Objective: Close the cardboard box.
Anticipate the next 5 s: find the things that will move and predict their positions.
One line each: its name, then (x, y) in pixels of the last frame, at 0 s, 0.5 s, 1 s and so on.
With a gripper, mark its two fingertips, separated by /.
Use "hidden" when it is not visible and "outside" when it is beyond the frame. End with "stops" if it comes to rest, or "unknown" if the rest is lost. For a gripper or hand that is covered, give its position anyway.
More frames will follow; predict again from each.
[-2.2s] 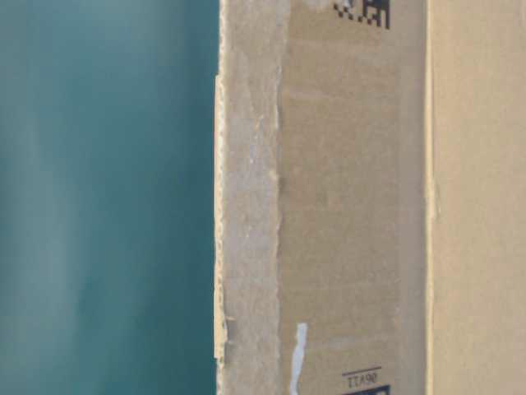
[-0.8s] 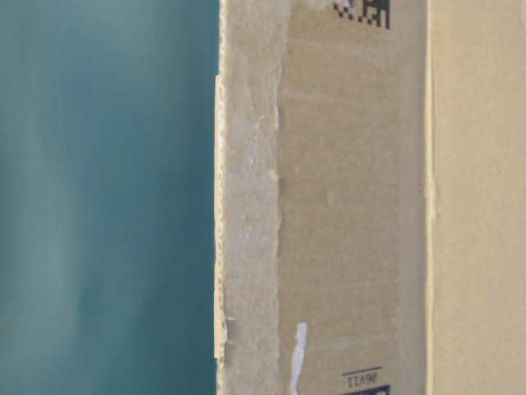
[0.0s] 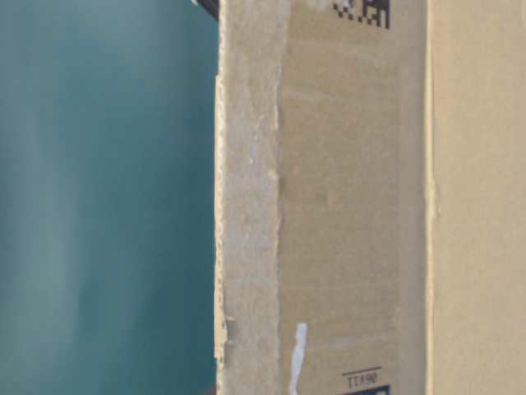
cardboard box: (372, 197) (372, 197) (372, 197) (372, 197) (372, 197) (372, 197) (372, 197) (363, 197) (391, 199) (404, 200) (398, 200)
left gripper: (267, 350)/(271, 354) (296, 283)/(300, 287) (312, 220)/(317, 223) (313, 178)/(321, 181) (312, 168)/(321, 171) (312, 168)/(321, 171) (312, 168)/(321, 171) (312, 168)/(321, 171) (312, 168)/(321, 171) (285, 176)/(293, 179) (217, 194)/(224, 198)
right gripper: (267, 53)/(271, 49) (302, 101)/(307, 97) (312, 111)/(317, 107) (312, 111)/(317, 107) (250, 92)/(257, 88) (143, 59)/(154, 55) outside outside outside (370, 48)/(383, 40) (369, 50)/(382, 43)

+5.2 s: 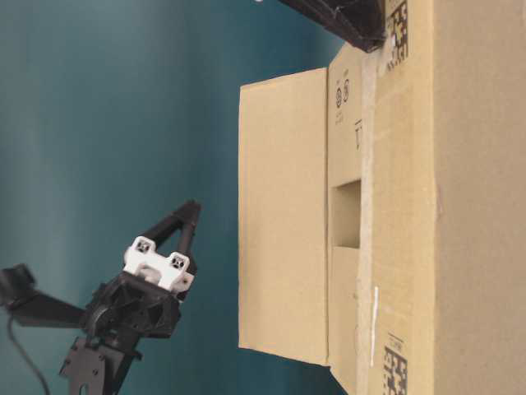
cardboard box: (396, 200) (394, 200) (385, 201) (396, 200) (429, 198) stops
left gripper: (191, 202)/(198, 205) (243, 221)/(249, 227) (227, 232)/(233, 239) (269, 271)/(274, 280) (341, 295)/(349, 303) (343, 300)/(352, 307) (341, 306)/(354, 316) (347, 329)/(359, 336) (348, 329)/(360, 335) (348, 328)/(361, 335) (351, 326)/(363, 333)
right gripper: (369, 51)/(382, 44) (368, 53)/(382, 44) (368, 53)/(382, 44) (368, 53)/(382, 45) (365, 57)/(378, 49) (349, 73)/(362, 67) (353, 78)/(366, 72) stops

